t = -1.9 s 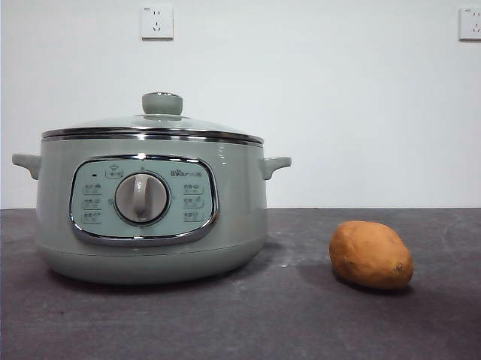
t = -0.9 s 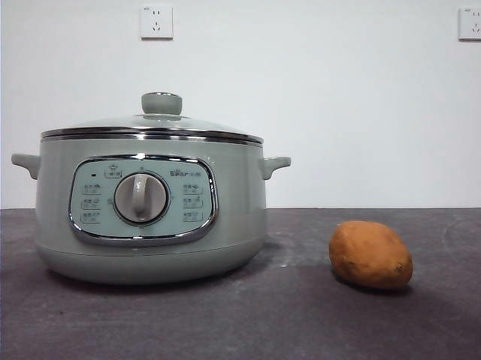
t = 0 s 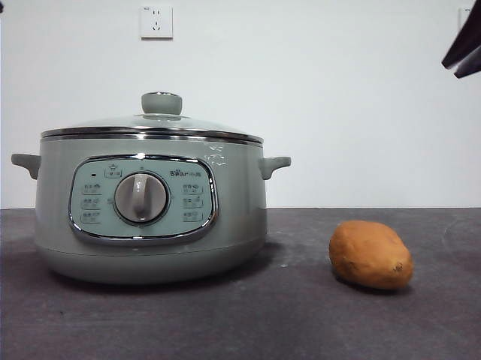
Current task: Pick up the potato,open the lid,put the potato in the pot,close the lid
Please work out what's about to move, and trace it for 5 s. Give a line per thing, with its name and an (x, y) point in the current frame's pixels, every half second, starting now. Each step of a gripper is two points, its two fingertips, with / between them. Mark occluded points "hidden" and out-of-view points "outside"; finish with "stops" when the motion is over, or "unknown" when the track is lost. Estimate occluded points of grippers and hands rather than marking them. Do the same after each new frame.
orange-brown potato: (371, 255) (371, 255) (372, 255) (377, 255) (417, 172) (430, 145) (434, 138) (417, 127) (319, 73) (200, 109) hidden
glass pot lid with knob: (153, 124) (153, 124) (153, 124) (153, 124) (153, 124) (153, 124) (153, 124) (119, 43) hidden hidden hidden
left gripper: (1, 11)/(2, 6) outside outside outside (53, 47)/(91, 13) (119, 96)/(159, 79) (144, 113)/(183, 105) outside outside outside outside
right gripper: (444, 66)/(457, 76) (380, 125)/(435, 139) (327, 202)/(408, 213) (336, 257)/(409, 250) (371, 178)/(454, 172) (386, 152)/(465, 144) (389, 146)/(467, 137) (371, 132)/(452, 127) (282, 69)/(348, 82) (170, 107)/(224, 117) (136, 181)/(185, 188)

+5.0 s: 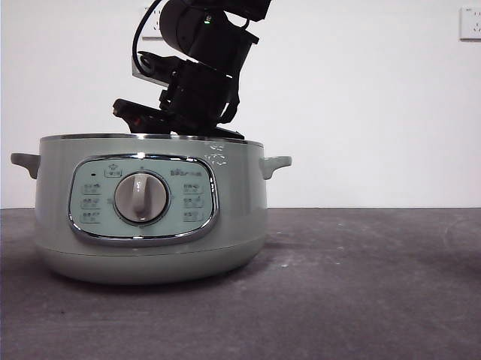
glass pot lid with knob: hidden hidden hidden (136, 94) (154, 123) stops
left gripper: outside outside outside (129, 74)/(169, 72) (147, 112)/(185, 108) (141, 98)/(189, 88) outside outside (35, 10)/(41, 5) outside outside
right gripper: (135, 184)/(185, 191) (134, 192)/(189, 200) outside outside outside outside outside (368, 23)/(373, 28) (387, 26)/(393, 31) stops

